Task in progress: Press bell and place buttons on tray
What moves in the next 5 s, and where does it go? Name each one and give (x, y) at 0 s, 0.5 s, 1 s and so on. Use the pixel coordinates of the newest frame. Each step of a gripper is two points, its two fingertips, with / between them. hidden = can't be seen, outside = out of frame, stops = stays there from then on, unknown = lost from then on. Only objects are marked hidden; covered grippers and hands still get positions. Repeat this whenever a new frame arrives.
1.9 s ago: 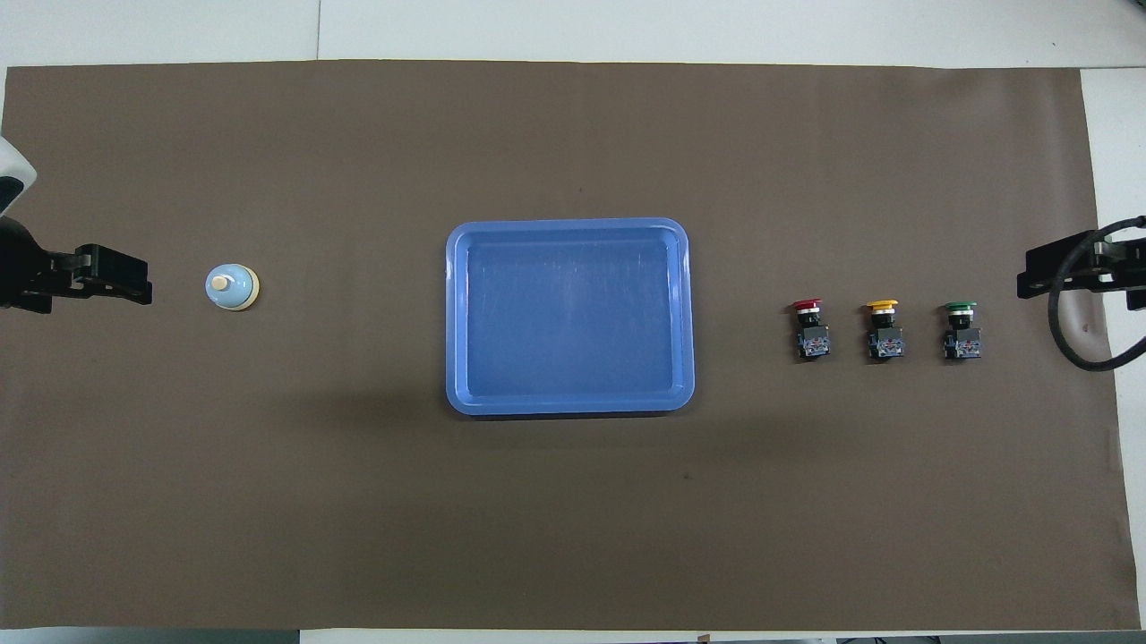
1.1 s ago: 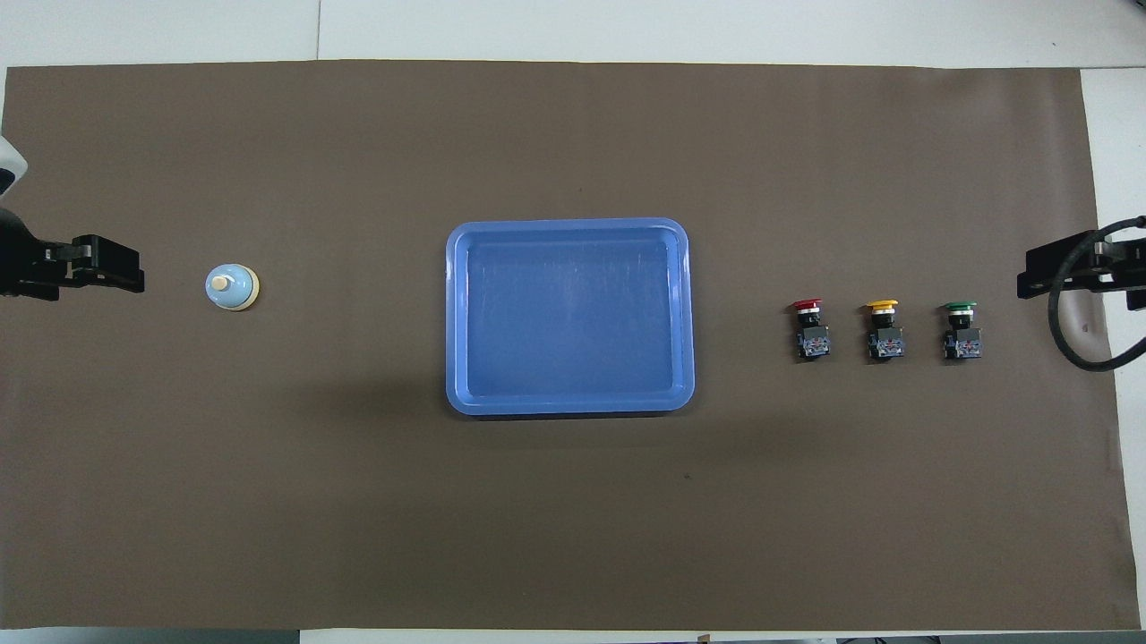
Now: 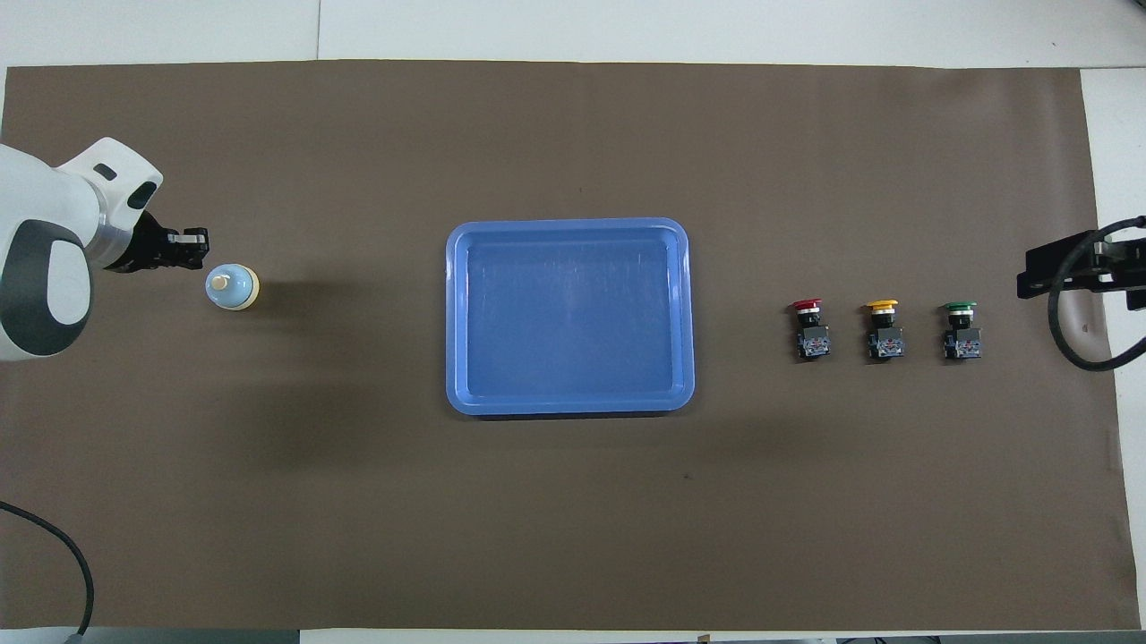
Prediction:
robot's left gripper: (192, 256)/(191, 257) (212, 271)/(212, 271) (212, 270)/(212, 270) (163, 270)/(153, 271) (162, 314)/(78, 321) (165, 314)/(73, 322) (172, 313)/(80, 320) (159, 312)/(66, 321) (159, 312)/(66, 321) (159, 312)/(66, 321) (157, 292)/(64, 301)
robot's right gripper: (1133, 296)/(1029, 285) (1133, 296)/(1029, 285) (1133, 296)/(1029, 285) (1133, 296)/(1029, 285) (1133, 296)/(1029, 285) (1133, 296)/(1029, 285) (1133, 296)/(1029, 285) (1133, 296)/(1029, 285) (1133, 296)/(1029, 285) outside/(1054, 283) outside/(1080, 259)

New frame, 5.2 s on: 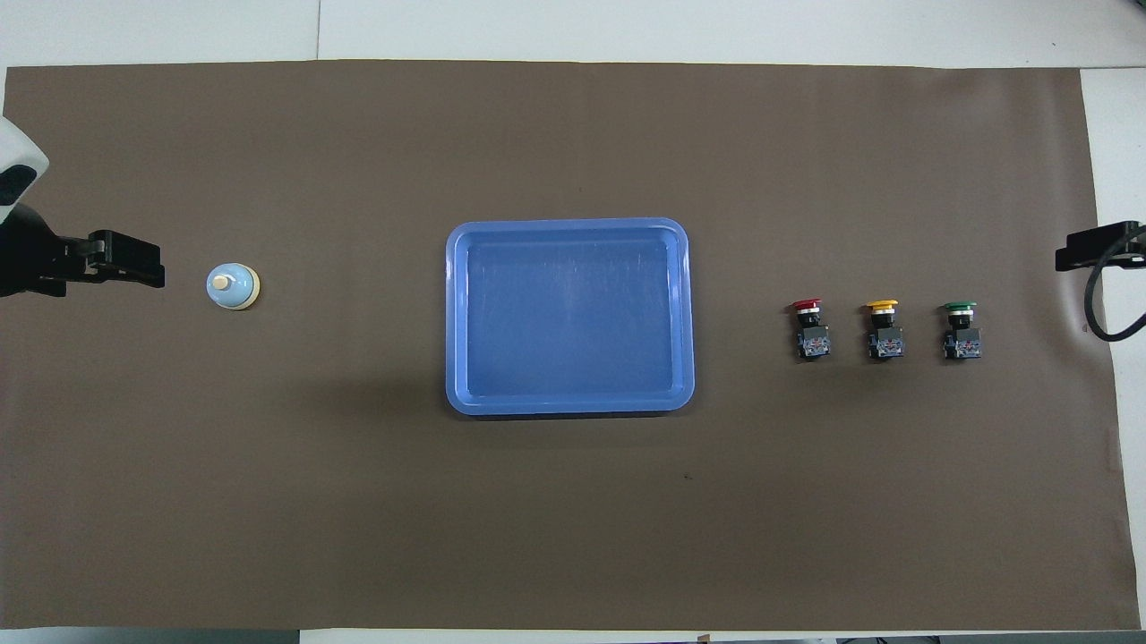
green push button: (962, 331) (962, 331) (962, 331) (962, 331) (960, 329) (893, 300) (757, 280) (675, 296) (655, 302) stops
robot's right gripper: outside/(1066, 258) (1025, 278)/(956, 278) (1012, 318)/(947, 319) (996, 325)/(938, 326) (973, 321)/(947, 322) (935, 274)/(905, 272) (762, 270)/(732, 266) (670, 295)/(643, 291) (764, 268)/(696, 259) (913, 272)/(847, 274) (907, 306)/(844, 308)

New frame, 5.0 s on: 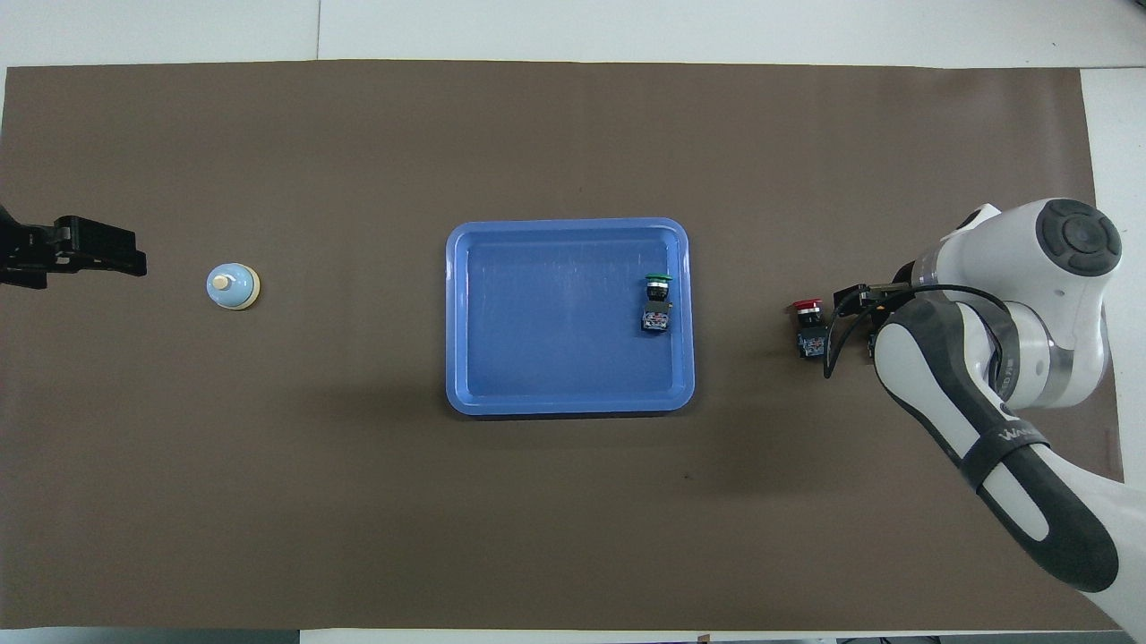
yellow push button: (885, 329) (883, 329) (879, 327) (703, 288) (593, 313) (584, 317) stops
red push button: (811, 329) (811, 329) (811, 329) hidden (811, 329) (811, 329) hidden hidden (806, 322) (754, 317) (617, 327)
robot's right gripper: (907, 305)/(844, 306) (892, 319)/(845, 320) (881, 284)/(858, 284) (705, 272)/(681, 266) (606, 301)/(584, 296) (645, 294)/(584, 281) (805, 275)/(739, 275) (835, 319)/(774, 324) (815, 322)/(789, 324) (778, 294)/(750, 291) (614, 325)/(586, 318)

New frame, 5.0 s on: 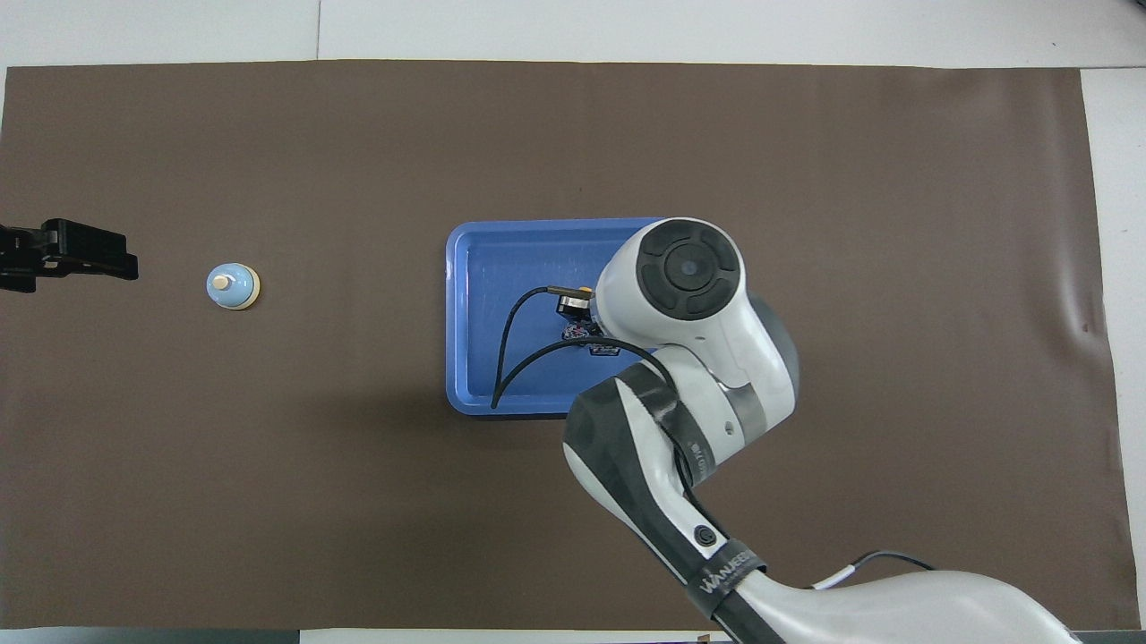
red push button: (607, 327) hidden (519, 340) stops
robot's left gripper: (122, 266)/(26, 279) (122, 266)/(26, 279) (122, 266)/(26, 279) (122, 266)/(26, 279) (114, 261)/(26, 279) (133, 260)/(129, 261) (197, 265)/(196, 265) (207, 274)/(206, 275) (217, 278)/(217, 278) (184, 269)/(173, 271) (143, 296)/(59, 308)
robot's right gripper: (605, 326)/(577, 319) (526, 341)/(500, 334) (560, 335)/(497, 315) (712, 280)/(638, 265) (957, 280)/(868, 282) (1075, 289)/(981, 292) (1080, 302)/(987, 303) (1077, 311)/(984, 312) stops

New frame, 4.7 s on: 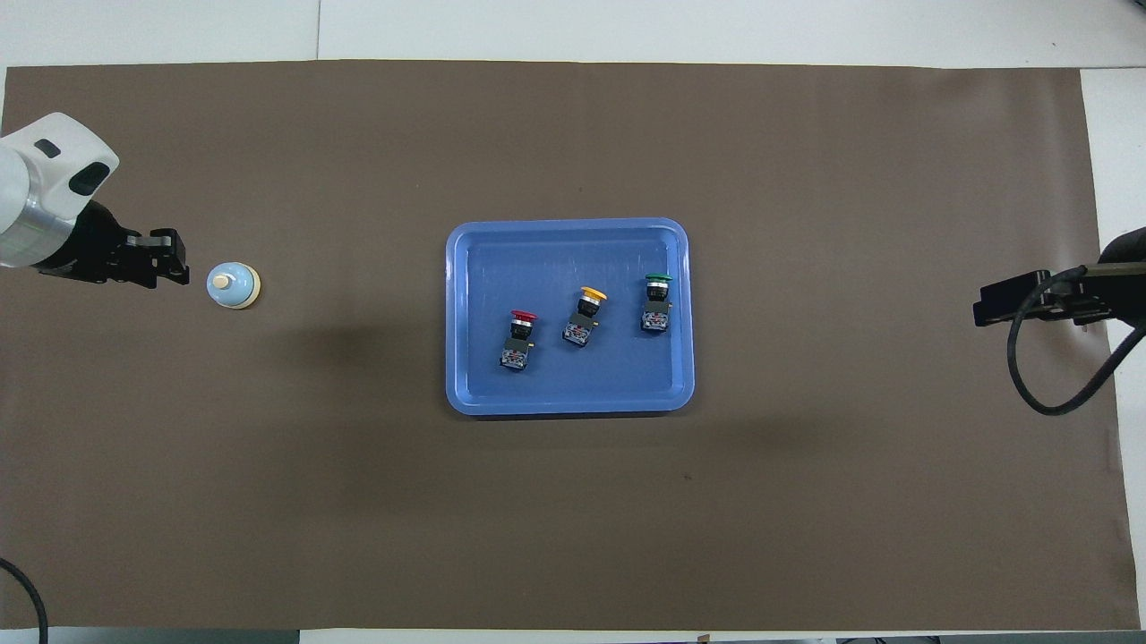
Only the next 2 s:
robot's left gripper: (172, 274)/(133, 279) (140, 305)/(50, 317) (143, 312)/(53, 324) (147, 325)/(55, 336) (149, 325)/(56, 334)

